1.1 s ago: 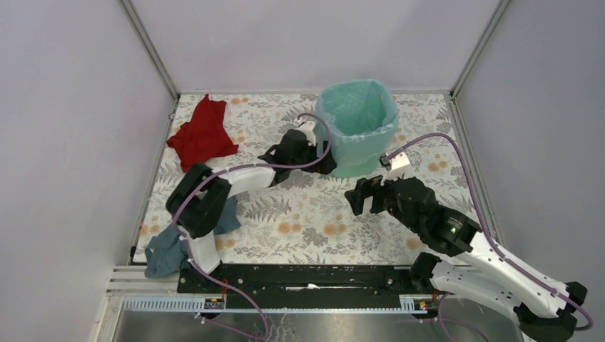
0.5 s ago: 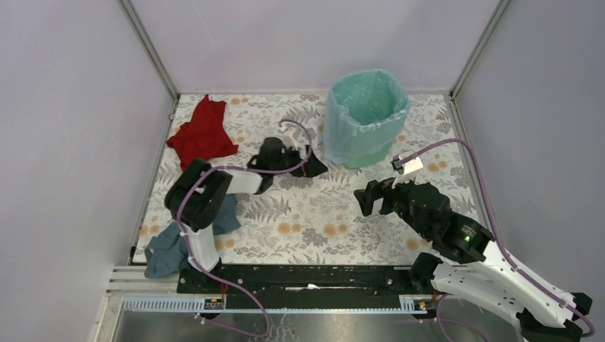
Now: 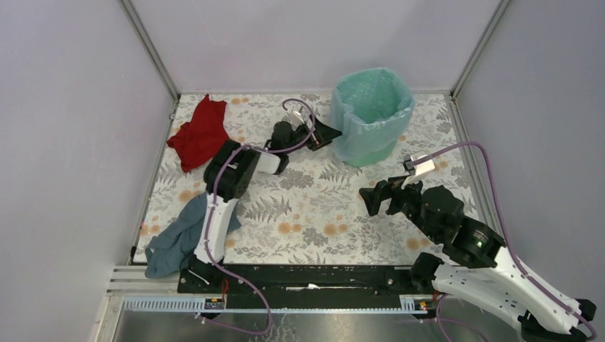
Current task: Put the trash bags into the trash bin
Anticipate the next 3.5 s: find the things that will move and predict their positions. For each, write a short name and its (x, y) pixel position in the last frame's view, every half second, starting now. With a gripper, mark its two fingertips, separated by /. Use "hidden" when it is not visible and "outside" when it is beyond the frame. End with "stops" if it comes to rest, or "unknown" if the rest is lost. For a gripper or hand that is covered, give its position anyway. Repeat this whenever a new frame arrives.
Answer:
green bin with plastic liner: (372, 116) (420, 102) (421, 102) (421, 102) (425, 96) stops
robot's left gripper: (333, 139)/(341, 131) (385, 133)/(393, 128) (331, 148)/(345, 138) (288, 149)/(305, 147) (262, 174)/(282, 176) (251, 171)/(273, 173) (223, 140)/(251, 144) (206, 136)/(236, 138)
robot's right gripper: (360, 189)/(386, 178) (366, 187)/(393, 177) (360, 172)/(390, 168) (359, 141)/(385, 144) (379, 133)/(402, 131) (351, 140)/(377, 135) (384, 134)/(417, 128) (395, 135)/(428, 127)

